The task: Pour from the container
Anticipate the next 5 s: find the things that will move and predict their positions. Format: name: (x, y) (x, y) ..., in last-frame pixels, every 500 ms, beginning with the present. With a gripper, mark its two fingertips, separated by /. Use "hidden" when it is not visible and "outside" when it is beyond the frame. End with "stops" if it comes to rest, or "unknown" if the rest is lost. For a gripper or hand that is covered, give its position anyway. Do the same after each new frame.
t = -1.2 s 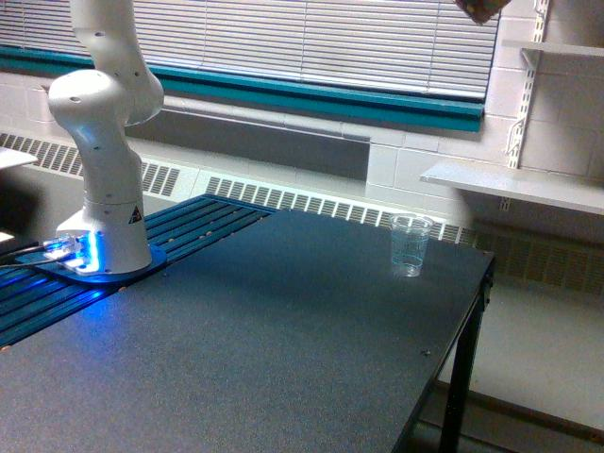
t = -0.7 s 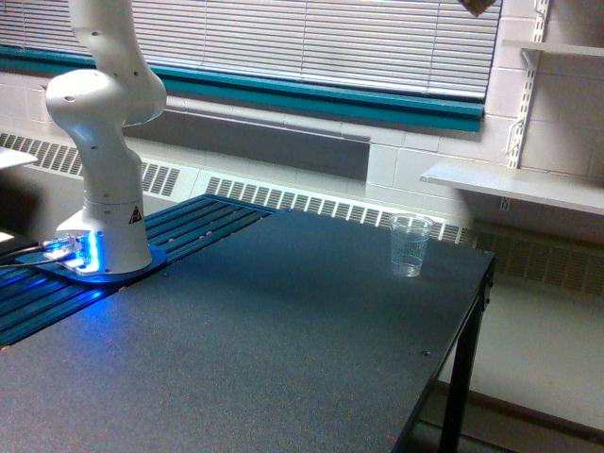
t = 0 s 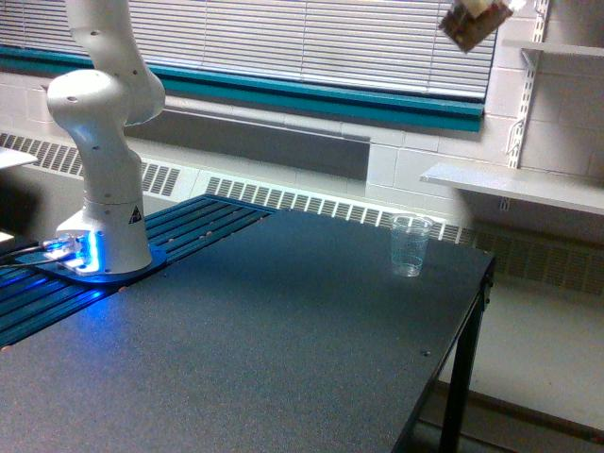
clear plastic cup: (484, 14) (465, 56) (445, 98) (427, 129) (408, 148) (399, 163) (394, 176) (397, 184) (398, 189) stops
reddish brown beans: (472, 27) (451, 70) (431, 112) (411, 143) (393, 161) (385, 174) (380, 186) (383, 193) (384, 196) (384, 199) (389, 207)
gripper: (484, 18)/(483, 18) (465, 65)/(464, 65) (439, 114)/(437, 113) (419, 137)/(417, 137) (401, 155)/(399, 155) (393, 165)/(391, 165) (386, 181)/(384, 181) (391, 188)/(389, 187) (389, 194)/(387, 194) stops

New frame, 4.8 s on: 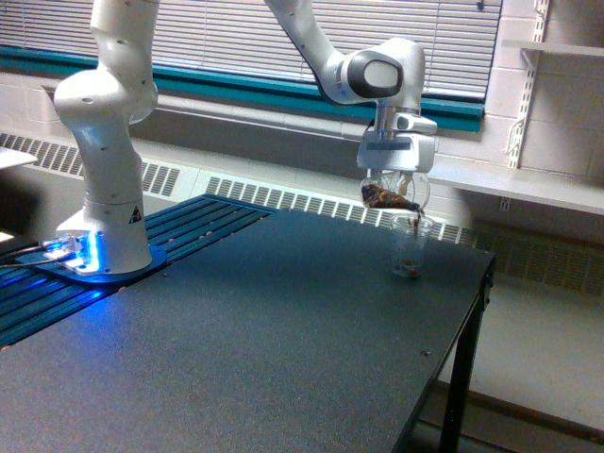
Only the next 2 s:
reddish brown beans: (386, 200) (394, 216) (403, 243) (407, 254) (409, 256)

